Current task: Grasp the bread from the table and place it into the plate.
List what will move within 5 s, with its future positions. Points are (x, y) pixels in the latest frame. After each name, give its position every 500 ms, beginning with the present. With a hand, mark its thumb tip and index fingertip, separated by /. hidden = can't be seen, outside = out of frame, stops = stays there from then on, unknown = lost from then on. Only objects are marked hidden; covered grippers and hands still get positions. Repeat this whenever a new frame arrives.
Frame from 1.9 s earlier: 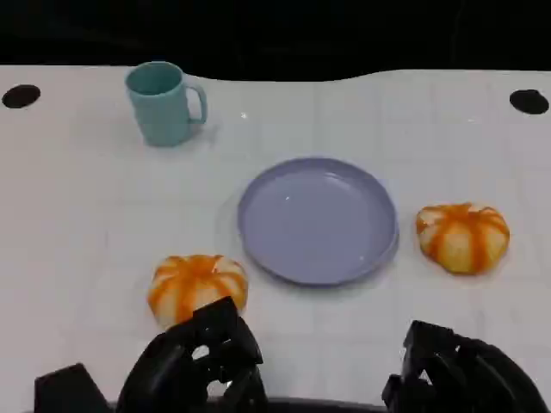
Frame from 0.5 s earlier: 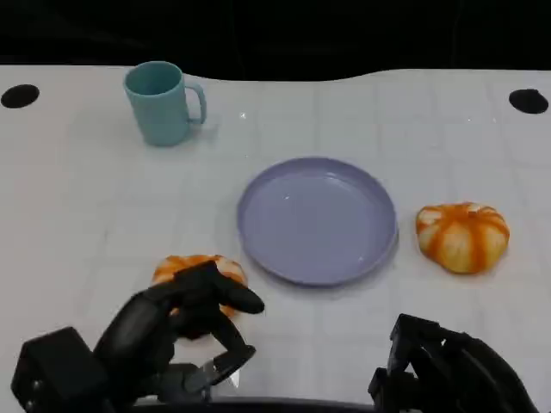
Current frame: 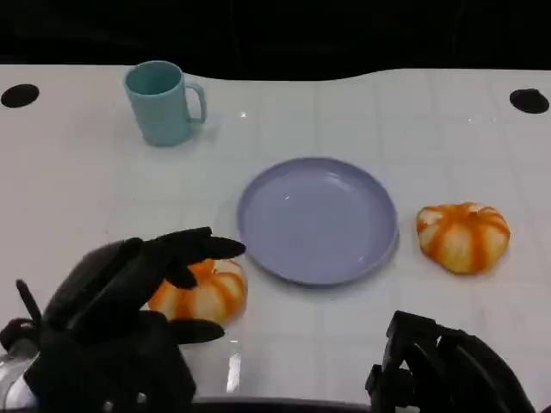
orange-striped bread roll: (198, 295) (198, 295) (198, 295) (198, 295) (198, 295) (198, 295) (198, 295) (200, 295) (200, 294) (208, 286) (204, 257)
left robot hand: (224, 331)/(245, 249) (198, 335)/(223, 216) (213, 336)/(230, 237) (211, 325)/(226, 240) (211, 316)/(225, 241) (211, 311)/(225, 247) (216, 311)/(228, 255) (223, 313)/(231, 260) (227, 312)/(228, 266) (238, 306)/(232, 266) (235, 275)/(227, 245)

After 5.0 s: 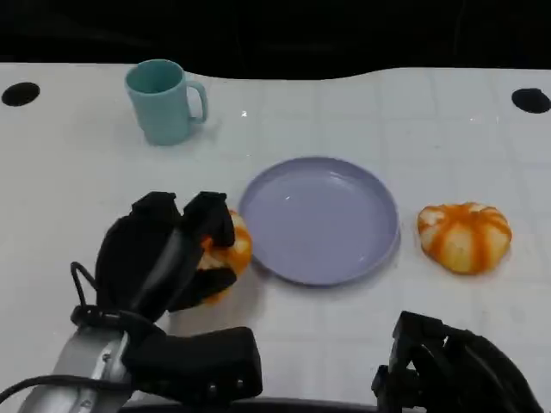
orange-striped bread roll: (204, 257) (202, 264) (201, 270) (199, 277) (199, 277) (199, 277) (199, 276) (202, 273) (192, 256) (201, 221) (256, 199)
left robot hand: (235, 275)/(227, 245) (230, 280)/(236, 233) (226, 284)/(245, 221) (221, 288)/(254, 209) (209, 312)/(238, 213) (198, 318)/(221, 238) (200, 310)/(220, 244) (214, 305)/(220, 249) (205, 293)/(207, 240) (211, 260)/(214, 204) (257, 243)/(271, 182)

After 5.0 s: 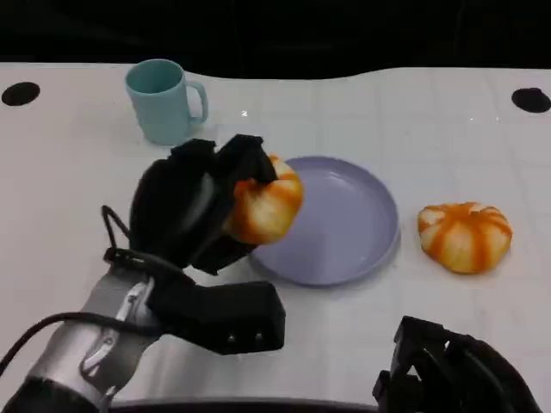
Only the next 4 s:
orange-striped bread roll: (256, 199) (282, 198) (300, 208) (314, 226) (327, 244) stops
left robot hand: (257, 243)/(271, 182) (279, 238)/(298, 180) (294, 241)/(312, 173) (302, 248)/(318, 163) (311, 255)/(325, 152) (294, 276)/(291, 226) (277, 298)/(257, 300) (269, 326)/(254, 333) (262, 349)/(251, 359)

